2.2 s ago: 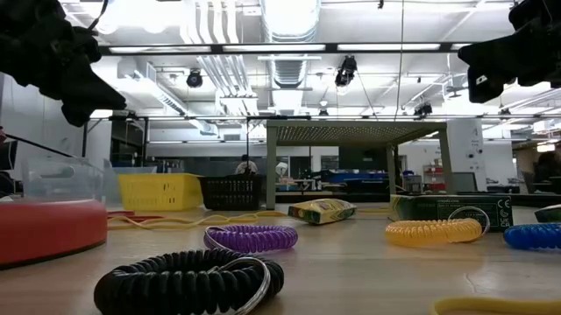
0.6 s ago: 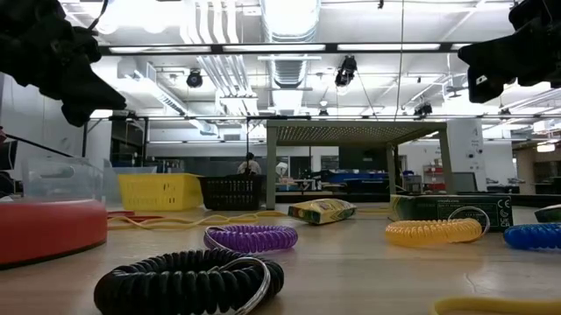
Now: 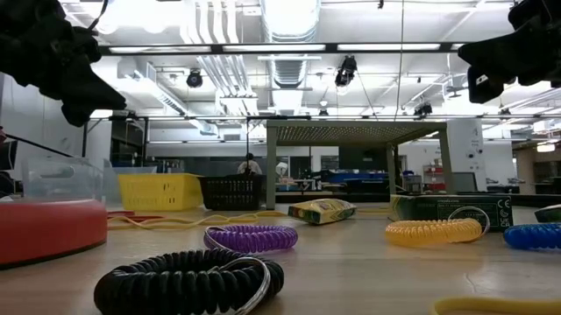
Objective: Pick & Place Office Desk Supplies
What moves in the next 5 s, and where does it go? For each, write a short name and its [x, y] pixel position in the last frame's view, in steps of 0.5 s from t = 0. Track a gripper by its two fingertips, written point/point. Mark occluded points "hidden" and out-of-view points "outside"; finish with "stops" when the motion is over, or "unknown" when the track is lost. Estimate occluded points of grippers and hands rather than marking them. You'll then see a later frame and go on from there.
robot's right gripper: [459, 54]/[459, 54] [459, 54]/[459, 54] [459, 54]/[459, 54] [459, 54]/[459, 54] [459, 54]/[459, 54] [459, 54]/[459, 54] [468, 3]/[468, 3] outside [438, 24]/[438, 24] [384, 66]/[384, 66] [367, 96]/[367, 96]

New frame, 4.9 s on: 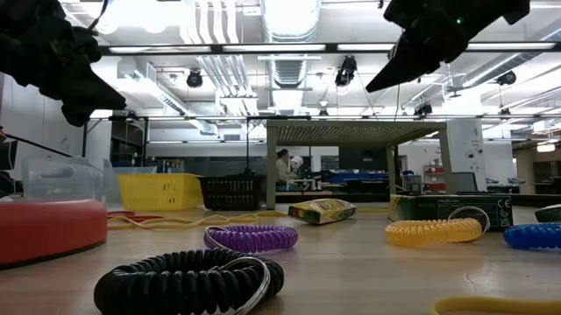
tan rubber band: [379, 211] [379, 211] [379, 211] [379, 211] [379, 211] [379, 211] [379, 211] [379, 211] [377, 211] [375, 210] [363, 180]
robot's right gripper: [367, 93]/[367, 93] [368, 116]/[368, 116] [387, 135]/[386, 135] [393, 160]/[387, 158] [398, 174]/[392, 170] [386, 196]/[383, 189] [384, 206]/[384, 201] [387, 212]/[386, 209] [385, 222]/[384, 219] [378, 216]/[378, 216] [345, 151]/[345, 151]

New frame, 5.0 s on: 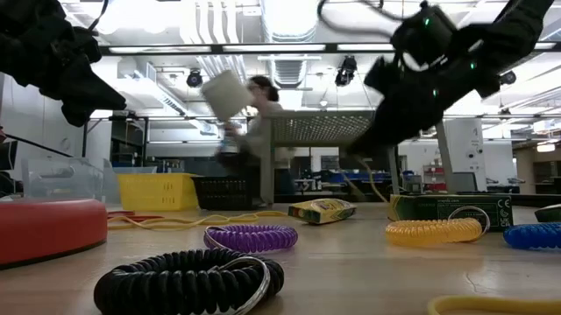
tan rubber band: [363, 180] [346, 157] [318, 137] [266, 125] [197, 120] [180, 119] [176, 118] [172, 117] stops
robot's left gripper: [125, 107]/[124, 103] [125, 107]/[124, 103] [125, 107]/[124, 103] [125, 107]/[124, 103] [125, 107]/[124, 103] [125, 107]/[124, 103] [126, 108]/[124, 105] [139, 80]/[139, 74] [150, 77]/[149, 70] [142, 81]/[139, 74] [135, 75]/[129, 73]
robot's right gripper: [345, 151]/[345, 151] [334, 117]/[334, 117] [317, 86]/[317, 86] [257, 80]/[257, 80] [188, 70]/[188, 70] [170, 62]/[170, 62] [170, 67]/[170, 67] stops

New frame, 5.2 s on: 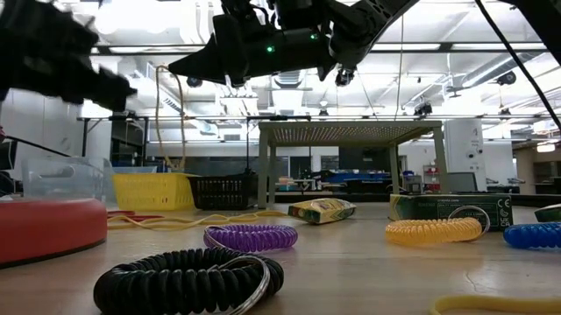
robot's left gripper: [137, 97]/[131, 95] [150, 94]/[146, 91] [153, 95]/[144, 89] [156, 99]/[147, 92] [155, 93]/[145, 84] [158, 93]/[148, 85] [164, 104]/[154, 97] [169, 94]/[158, 86] [165, 91]/[163, 90] stops

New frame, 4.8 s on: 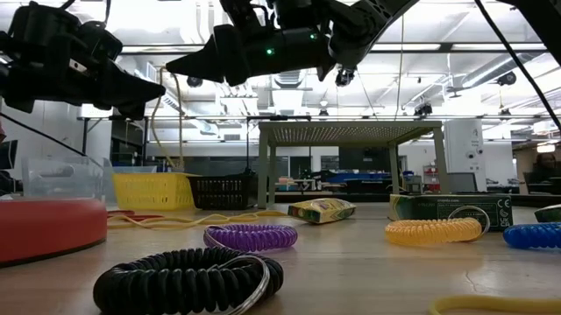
tan rubber band: [168, 119] [170, 119] [169, 119] [169, 119] [166, 128] [159, 140] [161, 135] [156, 144] [172, 137] [156, 149] hidden
robot's left gripper: [164, 91]/[164, 91] [164, 93]/[163, 93] [164, 94]/[163, 93] [164, 94]/[163, 93] [164, 94]/[163, 93] [167, 97]/[166, 97] [155, 88]/[155, 88] [138, 109]/[138, 108] [166, 93]/[166, 93] [161, 111]/[161, 110] [163, 72]/[163, 72]
robot's right gripper: [168, 68]/[168, 68] [168, 68]/[168, 68] [168, 68]/[168, 68] [168, 66]/[168, 66] [167, 63]/[174, 74] [167, 65]/[177, 78] [172, 88]/[182, 99] [171, 82]/[180, 94] stops

